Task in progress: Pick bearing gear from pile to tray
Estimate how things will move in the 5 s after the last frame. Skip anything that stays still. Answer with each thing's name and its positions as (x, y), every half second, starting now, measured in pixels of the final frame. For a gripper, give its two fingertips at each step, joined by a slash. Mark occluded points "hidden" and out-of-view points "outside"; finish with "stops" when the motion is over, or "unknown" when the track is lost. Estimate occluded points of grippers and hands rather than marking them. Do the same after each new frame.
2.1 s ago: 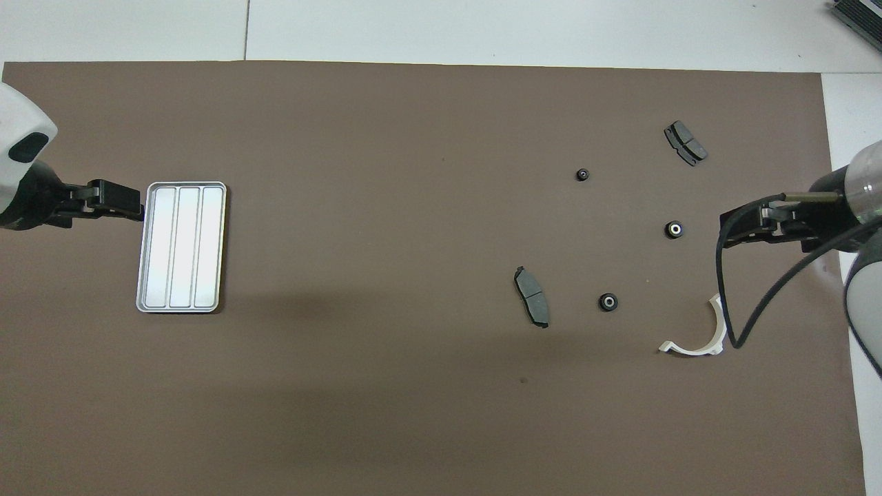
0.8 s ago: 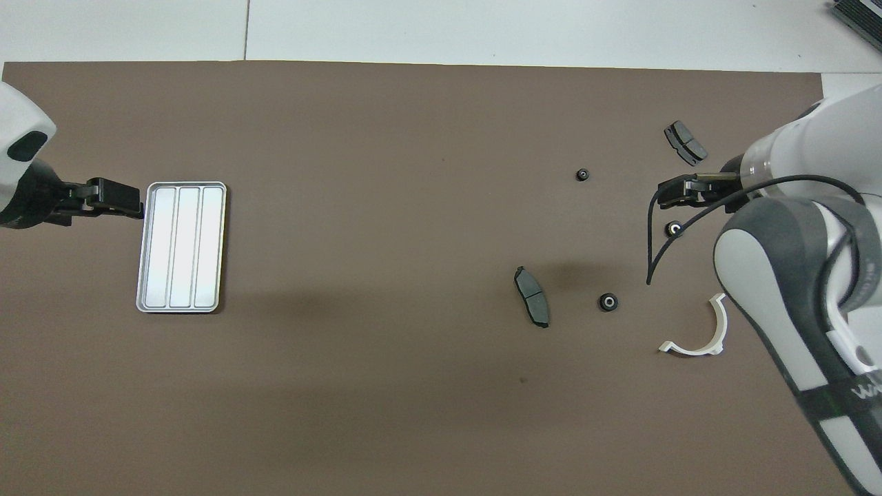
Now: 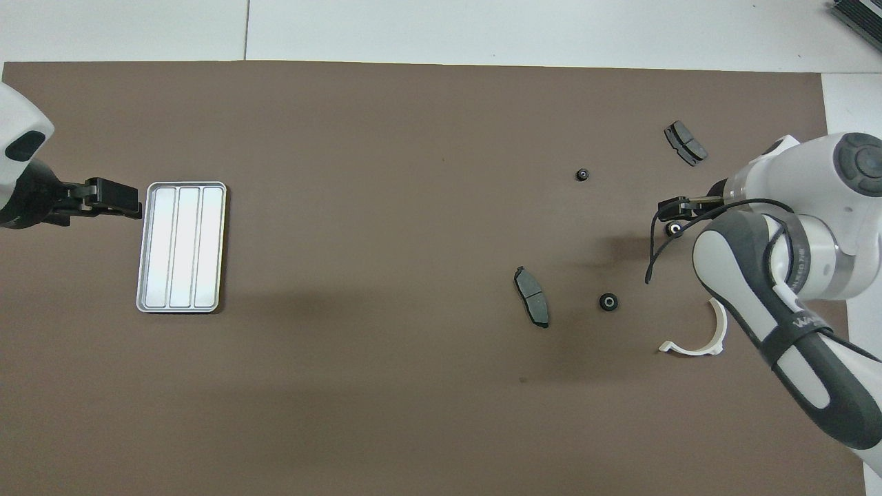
black bearing gear: (674, 230) (674, 230) (674, 230) hidden hidden hidden hidden hidden hidden hidden (401, 259)
robot's left gripper: (133, 209)/(64, 216) (125, 208)/(56, 216) (121, 207)/(51, 215) (121, 207)/(51, 215) (121, 207)/(51, 215) (125, 211)/(56, 219) (121, 212)/(52, 221) (127, 216)/(60, 225) (127, 216)/(60, 225) (127, 213)/(60, 221) (185, 217)/(123, 225)
robot's right gripper: (714, 216)/(664, 216) (706, 225)/(660, 225) (693, 227)/(660, 227) (683, 227)/(666, 228) (658, 219)/(640, 219) (566, 216)/(548, 213) (479, 220)/(462, 216) (425, 239)/(408, 233) (413, 258)/(396, 254) (428, 258)/(388, 246) (488, 238)/(441, 225)

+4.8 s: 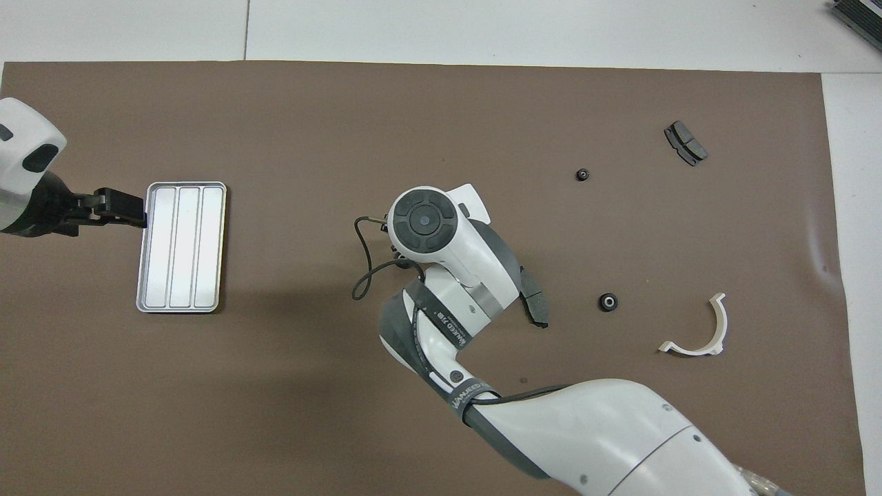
robot's left gripper: (140, 218)/(75, 226) (261, 218)/(205, 228) (380, 227)/(332, 241) (416, 236)/(369, 250) (430, 254)/(384, 267) (429, 251)/(384, 264) (421, 255)/(391, 264) (414, 258)/(397, 263) (414, 258)/(397, 263) (371, 232)/(354, 238) (262, 219)/(243, 221)
robot's right gripper: (451, 244)/(409, 231) (543, 250)/(494, 240) (609, 281)/(559, 276) (632, 297)/(583, 294) (633, 305)/(593, 303) (625, 300)/(595, 299) (621, 300)/(597, 299) (618, 286)/(601, 285) (603, 250)/(585, 247) (545, 223)/(527, 218) (465, 218)/(448, 211)

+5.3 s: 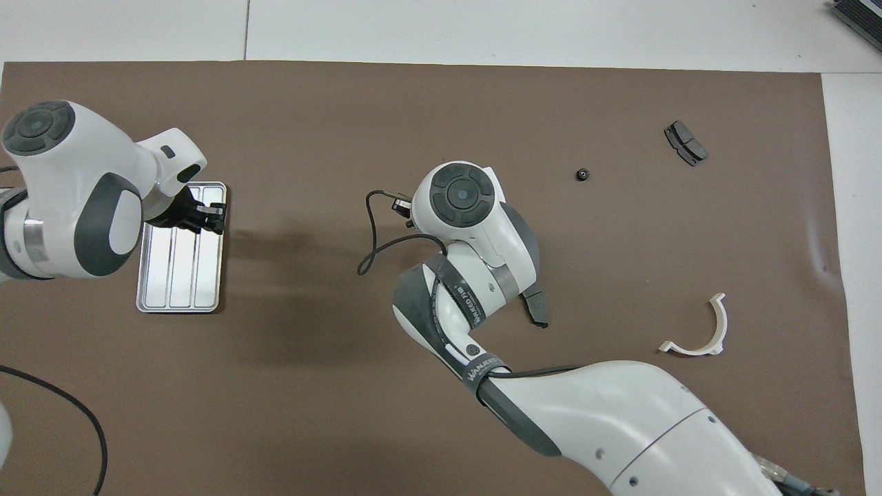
robot's left gripper: (216, 226)/(197, 226) (192, 245)/(172, 242) (197, 237)/(158, 232) (268, 221)/(231, 225) (349, 223)/(313, 232) (398, 226)/(368, 235) (424, 248)/(395, 257) (417, 249)/(391, 257) (414, 252)/(391, 259) (411, 253)/(394, 258) (372, 227)/(355, 233)
robot's right gripper: (438, 225)/(421, 219) (417, 239)/(400, 234) (419, 252)/(390, 244) (461, 223)/(416, 208) (520, 186)/(475, 175) (566, 170)/(520, 165) (592, 165)/(547, 170) (602, 171)/(558, 176) (586, 172)/(571, 174) (578, 175)/(567, 175) (533, 189)/(521, 187)

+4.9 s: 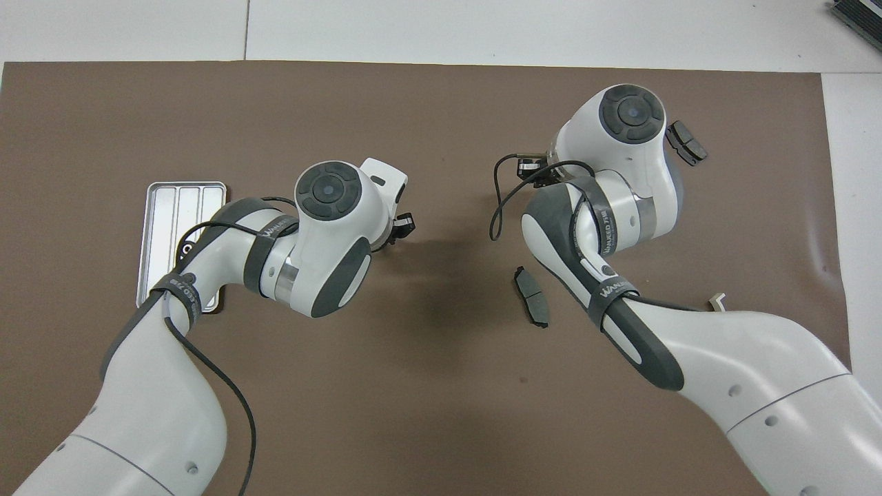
black bearing gear: hidden hidden (187, 258) (168, 275) (165, 280) hidden hidden (165, 280) stops
robot's left gripper: (390, 237)/(373, 243) (299, 221)/(281, 225) (206, 249)/(188, 248) (162, 277)/(145, 273) (174, 277)/(135, 269) (237, 251)/(186, 250) (347, 237)/(297, 250) (414, 244)/(368, 260) (426, 260)/(384, 272) (413, 265)/(391, 271) (408, 267)/(396, 271)
robot's right gripper: (551, 184)/(539, 183) (477, 210)/(465, 207) (416, 244)/(405, 241) (412, 265)/(391, 260) (449, 235)/(402, 223) (545, 198)/(492, 183) (640, 195)/(582, 181) (742, 198)/(674, 188) (778, 204)/(706, 198) (807, 201)/(731, 198) (809, 222)/(732, 221)

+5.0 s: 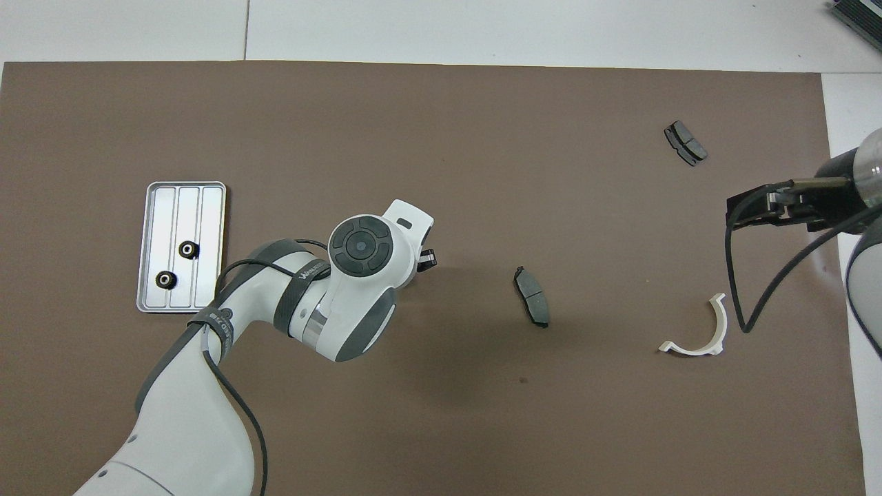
robot's left gripper: (408, 267)/(396, 271) (406, 268)/(398, 270) (391, 251)/(383, 253) (331, 229)/(322, 231) (249, 230)/(239, 231) (198, 250)/(189, 249) (203, 255)/(192, 254) (206, 237)/(165, 233) (157, 185)/(96, 179) (118, 158)/(48, 152) (117, 183)/(47, 176)

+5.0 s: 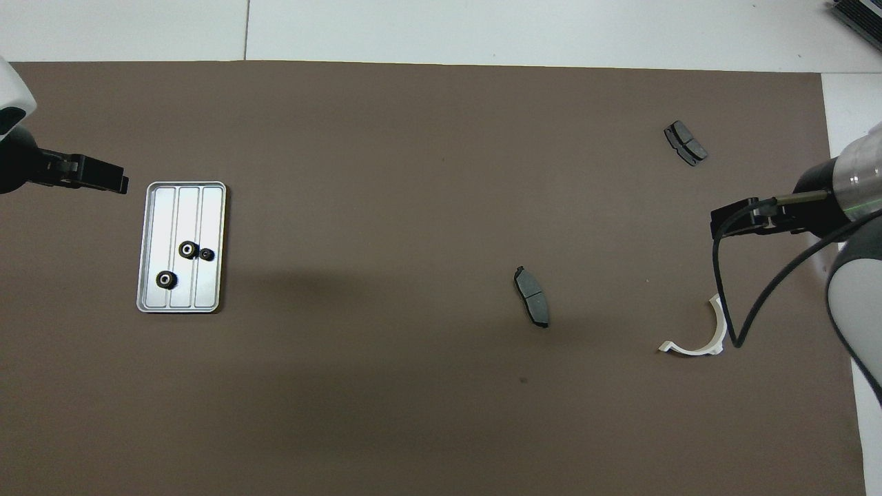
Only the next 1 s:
robot's left gripper: (118, 183)/(48, 176) (119, 192)/(49, 189) (115, 210)/(44, 209)

